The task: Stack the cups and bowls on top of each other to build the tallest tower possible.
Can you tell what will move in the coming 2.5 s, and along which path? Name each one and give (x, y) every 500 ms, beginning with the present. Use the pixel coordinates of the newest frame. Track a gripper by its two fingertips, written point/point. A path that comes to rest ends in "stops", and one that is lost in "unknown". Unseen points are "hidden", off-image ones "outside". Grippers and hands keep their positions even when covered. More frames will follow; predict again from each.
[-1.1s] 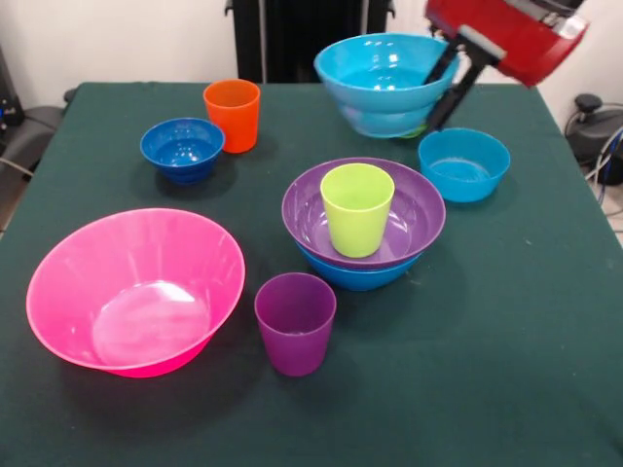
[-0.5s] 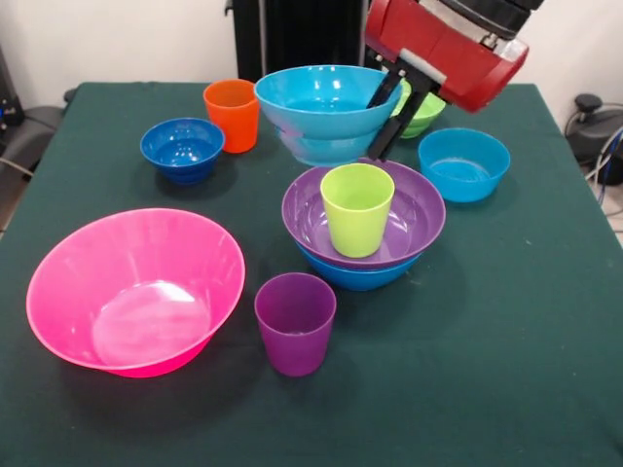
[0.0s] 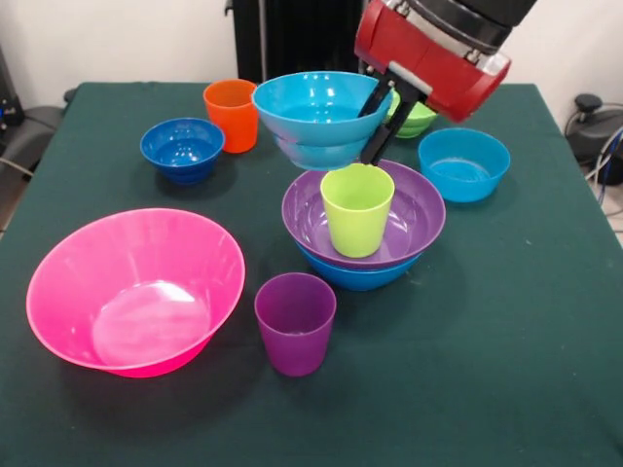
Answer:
light blue ribbed bowl: (321, 120) (321, 137) (325, 149) (333, 158) (338, 157) (344, 151)
gripper: (365, 153)/(365, 153) (360, 167)/(360, 167) (363, 183)/(363, 183) (374, 193)/(374, 193) (377, 193)/(377, 193) (380, 186)/(380, 186)

